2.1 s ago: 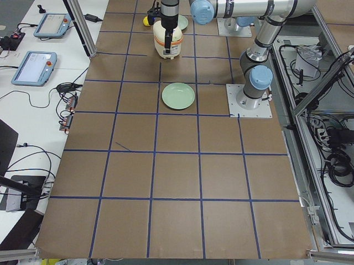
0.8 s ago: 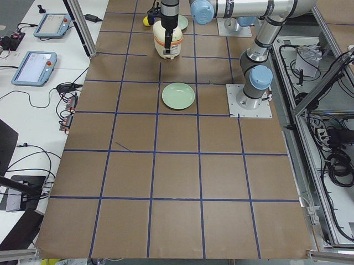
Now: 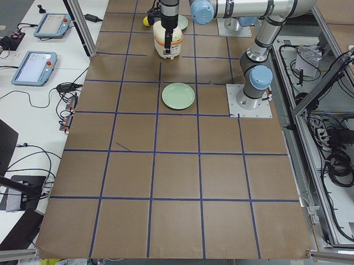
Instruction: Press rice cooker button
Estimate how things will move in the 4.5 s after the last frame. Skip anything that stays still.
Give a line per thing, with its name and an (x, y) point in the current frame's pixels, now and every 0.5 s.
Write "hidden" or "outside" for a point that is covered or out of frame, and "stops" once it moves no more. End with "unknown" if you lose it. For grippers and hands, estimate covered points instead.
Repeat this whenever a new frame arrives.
cream rice cooker lid: (168, 31) (168, 31) (168, 31) (168, 31) (168, 31) (168, 31) (168, 31) (172, 26) (176, 22) (176, 21)

